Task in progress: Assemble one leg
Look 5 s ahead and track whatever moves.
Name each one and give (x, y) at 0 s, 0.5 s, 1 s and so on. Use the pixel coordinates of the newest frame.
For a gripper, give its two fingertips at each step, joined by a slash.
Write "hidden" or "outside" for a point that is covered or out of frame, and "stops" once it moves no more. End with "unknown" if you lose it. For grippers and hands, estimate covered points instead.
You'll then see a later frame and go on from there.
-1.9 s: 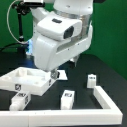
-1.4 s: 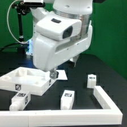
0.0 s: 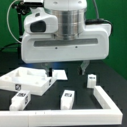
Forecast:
white table leg: (68, 100) (68, 100) (68, 100) (68, 100) (68, 100) (68, 100) (68, 100) (69, 97) (69, 85) (69, 72) (73, 63)
gripper: (52, 76)/(77, 74) (53, 77)/(78, 76) (64, 95)/(87, 95) (65, 96)/(88, 96) (65, 96)/(88, 96) (62, 90)/(86, 90) (58, 100)/(81, 100) (64, 101)/(75, 101) (64, 83)/(74, 83) (64, 69)/(73, 69) (71, 59)/(79, 59)

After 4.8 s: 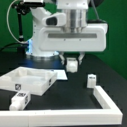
white table leg: (72, 65) (75, 59) (74, 68) (73, 76) (72, 76) stops
white square tabletop: (28, 81) (28, 81) (28, 81) (28, 81) (28, 81) (26, 81) (26, 81) stops
gripper: (66, 66)/(75, 66) (71, 59)/(79, 59) (70, 66)/(78, 66) (68, 76)/(76, 76) (67, 76)/(77, 76) (49, 58)/(67, 57) (47, 55)/(65, 55) (20, 59)/(39, 58) (16, 61)/(35, 59) (5, 71)/(24, 71) (3, 75)/(21, 75)

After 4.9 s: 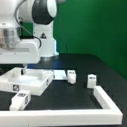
white square tabletop: (25, 81) (25, 81) (25, 81) (25, 81) (25, 81) (25, 81) (29, 80) (48, 60) (54, 62) (65, 72) (71, 82)
gripper: (3, 75)/(21, 75) (3, 75)/(21, 75) (3, 74)/(21, 74) (3, 67)/(21, 67) outside/(16, 77) (2, 77)/(13, 78) (8, 77)/(9, 77) (24, 60)/(26, 59) (31, 60)/(33, 60) (41, 77)/(43, 77) (42, 80)/(43, 80)

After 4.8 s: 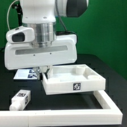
white square tabletop: (72, 79) (70, 87) (68, 95) (72, 99) (73, 100) stops
gripper: (42, 79)/(44, 79) (38, 91)/(40, 91) (37, 96)/(39, 96) (44, 99)/(46, 99) (44, 100)/(46, 100) (41, 89)/(62, 89) (63, 71)/(85, 69) (69, 70)/(90, 71) (77, 71)/(97, 73) (87, 75)/(106, 77) (85, 77)/(104, 79)

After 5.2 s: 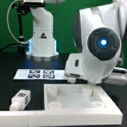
white table leg: (92, 81) (89, 73) (87, 66) (85, 58) (92, 56) (95, 67) (98, 70) (101, 76) (102, 81) (99, 86) (100, 88)
gripper: (84, 80)/(102, 82) (85, 81)/(100, 84) (87, 78)/(95, 79) (80, 59)/(89, 59) (85, 57)/(95, 57) (89, 62)/(101, 61) (91, 65)/(103, 64) (93, 69)/(105, 68) (96, 75)/(107, 74) (93, 80)/(104, 80) (95, 82)/(106, 81)

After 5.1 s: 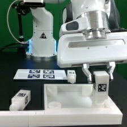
white table leg: (101, 88) (100, 89) (100, 91) (99, 91) stops
gripper: (95, 82)/(107, 81) (95, 79)/(106, 78) (93, 83)/(104, 82) (94, 86)/(105, 85) (91, 87)/(107, 85) (88, 85)/(114, 83) (89, 85)/(115, 83) (95, 85)/(107, 85) (95, 84)/(105, 87) (95, 84)/(104, 87) (86, 83)/(113, 85)

